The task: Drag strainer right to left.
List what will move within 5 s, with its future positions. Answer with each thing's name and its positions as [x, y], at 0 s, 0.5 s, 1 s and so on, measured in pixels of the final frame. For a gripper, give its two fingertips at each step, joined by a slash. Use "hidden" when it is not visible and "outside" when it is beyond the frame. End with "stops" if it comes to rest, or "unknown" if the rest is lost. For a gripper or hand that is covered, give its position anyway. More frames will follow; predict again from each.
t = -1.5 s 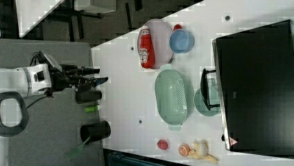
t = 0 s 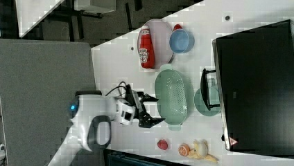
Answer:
green oval strainer: [171, 97] [171, 97] [171, 97] [170, 97] [161, 99] [152, 101] [142, 99] [135, 99] [127, 99] [121, 101] [118, 104]
black two-finger gripper: [159, 100]/[165, 119] [167, 89]/[171, 108] [174, 90]/[177, 108] [172, 90]/[174, 107] [161, 92]/[164, 109] [150, 94]/[153, 110] [144, 92]/[145, 108] [136, 93]/[137, 108] [128, 93]/[129, 108] [122, 96]/[123, 111] [117, 99]/[120, 114]

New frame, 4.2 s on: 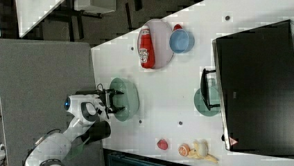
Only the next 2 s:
green oval strainer: [124, 100] [119, 103] stops
black two-finger gripper: [124, 94]/[125, 108] [120, 99]/[121, 113] [114, 96]/[118, 113] [107, 89]/[115, 111] [100, 83]/[112, 109]

